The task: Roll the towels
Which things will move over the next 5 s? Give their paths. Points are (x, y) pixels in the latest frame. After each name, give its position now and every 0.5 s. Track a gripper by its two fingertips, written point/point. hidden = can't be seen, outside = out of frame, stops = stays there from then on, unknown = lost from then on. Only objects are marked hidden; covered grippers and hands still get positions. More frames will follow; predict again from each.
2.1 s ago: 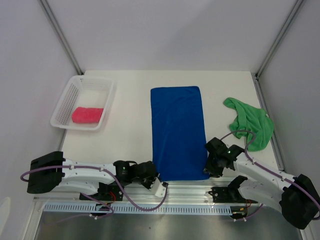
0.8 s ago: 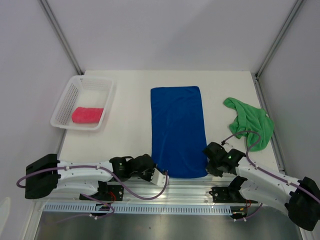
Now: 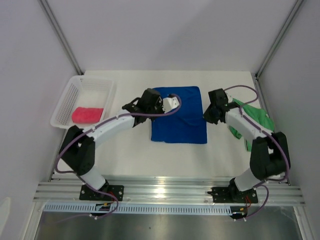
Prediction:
blue towel: (178, 116) (178, 110) (178, 109) (178, 105) stops
robot's left gripper: (159, 112)/(159, 112) (155, 97)/(155, 97) (152, 98)/(152, 98) (151, 92)/(151, 92) (151, 84)/(151, 84) (150, 88)/(150, 88) (149, 83)/(151, 86) (149, 82)/(155, 90) (156, 115)/(160, 122) (155, 125)/(156, 133) (154, 126)/(154, 127)
robot's right gripper: (205, 119)/(205, 119) (199, 101)/(199, 101) (199, 95)/(199, 95) (200, 88)/(200, 88) (199, 82)/(199, 82) (197, 85)/(197, 85) (197, 85)/(198, 86) (201, 72)/(206, 78) (201, 107)/(207, 111) (199, 117)/(205, 120) (202, 118)/(209, 122)

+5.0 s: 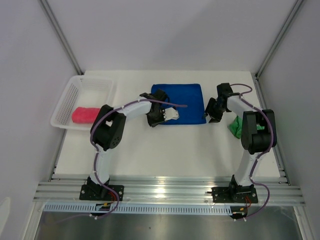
blue towel: (178, 104) (178, 104) (179, 106) (180, 106) (180, 106) (180, 107) (177, 117) (177, 131) stops
robot's left gripper: (154, 126)/(154, 127) (154, 127)/(154, 127) (150, 130)/(150, 131) (156, 117)/(158, 125) (157, 121)/(157, 129) (156, 125)/(156, 125) (152, 139)/(152, 139) (149, 151)/(150, 158) (145, 125)/(150, 130) (144, 109)/(151, 112) (146, 111)/(150, 113)
robot's right gripper: (202, 118)/(209, 122) (203, 125)/(203, 125) (204, 129)/(205, 129) (204, 125)/(209, 129) (203, 125)/(208, 128) (205, 126)/(205, 126) (205, 137)/(205, 137) (206, 150)/(206, 150) (208, 147)/(208, 147) stops

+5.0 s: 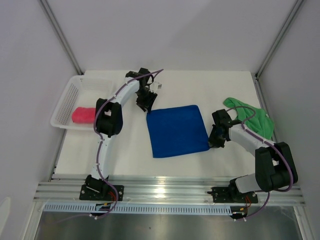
blue towel: (178, 131) (178, 131) (178, 131) (178, 131) (178, 131) (178, 131) (174, 133) (168, 137) stops
robot's left gripper: (146, 112)/(150, 114) (149, 114)/(150, 114) (149, 114)/(150, 114) (149, 115)/(150, 115) (148, 113)/(152, 115) (146, 110)/(151, 112) (142, 127)/(147, 129) (136, 123)/(142, 126) (131, 140)/(137, 143) (133, 144)/(139, 147) (137, 146)/(137, 146)
robot's right gripper: (210, 146)/(210, 146) (208, 147)/(211, 149) (206, 123)/(213, 125) (201, 122)/(204, 123) (203, 125)/(210, 128) (208, 144)/(215, 148) (202, 151)/(202, 151) (176, 162)/(184, 164) (199, 119)/(207, 122) (198, 121)/(205, 123) (199, 125)/(201, 126)

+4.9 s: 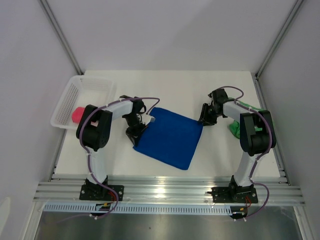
blue towel: (169, 138) (168, 140) (163, 140) (162, 140) (163, 140) (163, 140) (163, 140) (162, 140) (162, 140) (164, 144) (166, 148)
robot's left gripper: (137, 146)/(137, 146) (135, 133)/(135, 133) (137, 118)/(137, 118) (136, 107)/(139, 114) (134, 153)/(134, 161) (139, 159)/(138, 168) (139, 159)/(139, 168) (139, 159)/(138, 168) (139, 161)/(138, 168) (139, 165)/(139, 165) (138, 167)/(138, 167)
robot's right gripper: (198, 124)/(202, 125) (202, 140)/(202, 140) (189, 158)/(192, 159) (192, 120)/(196, 122) (180, 111)/(185, 112) (183, 112)/(183, 112) (187, 114)/(194, 115) (192, 153)/(199, 155) (185, 156)/(193, 158) (189, 159)/(189, 159) (195, 167)/(195, 167)

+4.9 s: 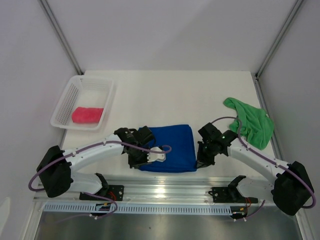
blue towel: (166, 149) (165, 143) (165, 141) stops
robot's left gripper: (138, 167)/(138, 167) (138, 150)/(138, 150) (139, 138)/(139, 138) (140, 134)/(140, 134) (138, 128)/(141, 132) (135, 122)/(139, 127) (134, 126)/(138, 131) (138, 125)/(143, 130) (139, 124)/(144, 129) (143, 128)/(143, 128) (142, 128)/(142, 128)
robot's right gripper: (195, 167)/(195, 167) (191, 144)/(191, 144) (190, 136)/(190, 136) (190, 135)/(190, 135) (190, 129)/(194, 131) (194, 117)/(198, 118) (186, 130)/(186, 130) (180, 134)/(180, 134) (186, 128)/(191, 128) (185, 129)/(190, 129) (190, 123)/(190, 123)

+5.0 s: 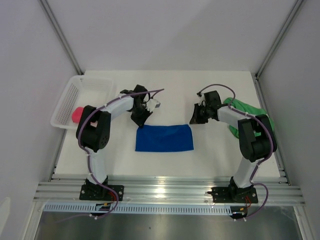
robot's left gripper: (142, 128)/(142, 128) (140, 126)/(144, 129) (141, 124)/(144, 127) (143, 126)/(143, 126) (140, 125)/(140, 125) (140, 125)/(141, 125) (139, 126)/(140, 126) (139, 126)/(139, 126) (138, 125)/(141, 127) (137, 118)/(140, 121) (142, 142)/(144, 145)
robot's right gripper: (190, 123)/(190, 123) (186, 124)/(190, 125) (181, 124)/(185, 124) (181, 127)/(184, 126) (187, 126)/(187, 126) (187, 123)/(192, 123) (186, 129)/(191, 129) (189, 128)/(189, 128) (189, 124)/(193, 125) (194, 117)/(195, 117) (180, 126)/(180, 126)

